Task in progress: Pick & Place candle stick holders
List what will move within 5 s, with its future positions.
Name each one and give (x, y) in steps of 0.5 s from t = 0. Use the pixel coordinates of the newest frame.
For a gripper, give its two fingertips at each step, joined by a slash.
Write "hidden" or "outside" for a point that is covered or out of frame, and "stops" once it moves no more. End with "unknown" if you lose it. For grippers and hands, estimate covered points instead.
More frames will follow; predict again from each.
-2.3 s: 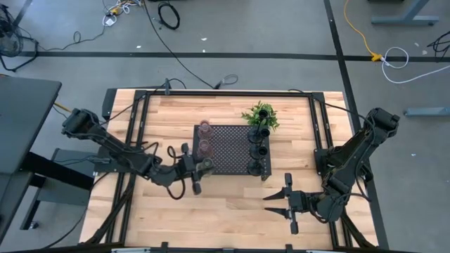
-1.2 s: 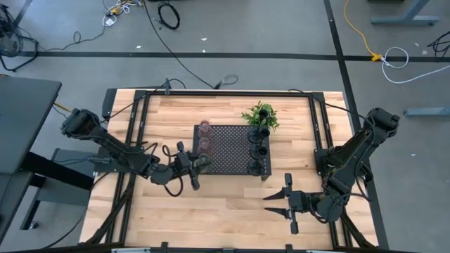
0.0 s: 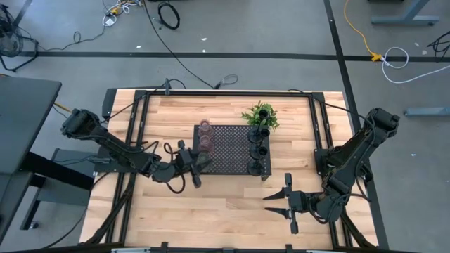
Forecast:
robot's left gripper: (209, 151)/(213, 159) (208, 152)/(212, 160) (207, 148)/(211, 157) (208, 150)/(212, 159) (206, 145)/(212, 156) (207, 143)/(213, 154) (200, 141)/(206, 154) (191, 142)/(196, 155) (182, 134)/(185, 147) (175, 129)/(179, 141) (178, 133)/(182, 144)
robot's right gripper: (264, 208)/(263, 200) (264, 208)/(263, 200) (264, 208)/(263, 199) (264, 208)/(263, 199) (264, 208)/(263, 199) (264, 208)/(263, 200) (265, 204)/(264, 196) (280, 174)/(281, 166) (289, 153)/(290, 147) (293, 143)/(294, 137) (291, 141)/(293, 136)

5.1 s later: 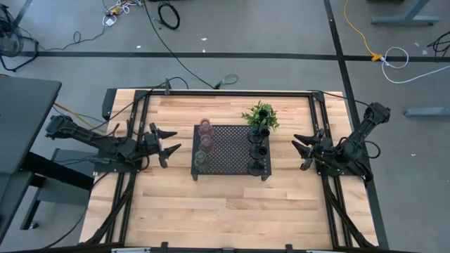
robot's left gripper: (178, 133)/(182, 144) (179, 134)/(182, 145) (179, 134)/(182, 145) (179, 134)/(182, 145) (179, 134)/(182, 145) (179, 134)/(182, 145) (179, 134)/(182, 145) (179, 134)/(182, 145) (178, 136)/(181, 147) (169, 122)/(174, 131) (162, 111)/(170, 118)
robot's right gripper: (291, 140)/(294, 135) (291, 140)/(294, 135) (291, 140)/(294, 135) (291, 140)/(294, 135) (291, 140)/(294, 135) (291, 140)/(294, 135) (291, 140)/(294, 135) (291, 141)/(293, 136) (292, 140)/(294, 135) (289, 142)/(292, 137) (294, 127)/(299, 123)

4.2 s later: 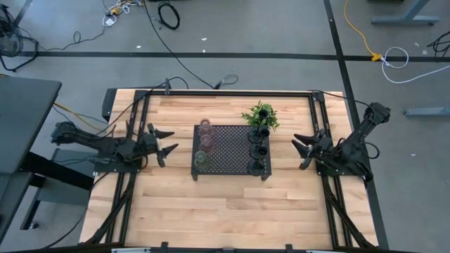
robot's left gripper: (176, 134)/(179, 145) (166, 116)/(172, 124) (160, 109)/(168, 116) (156, 105)/(165, 111) stops
robot's right gripper: (291, 139)/(294, 135) (289, 137)/(293, 133) (296, 123)/(301, 120) stops

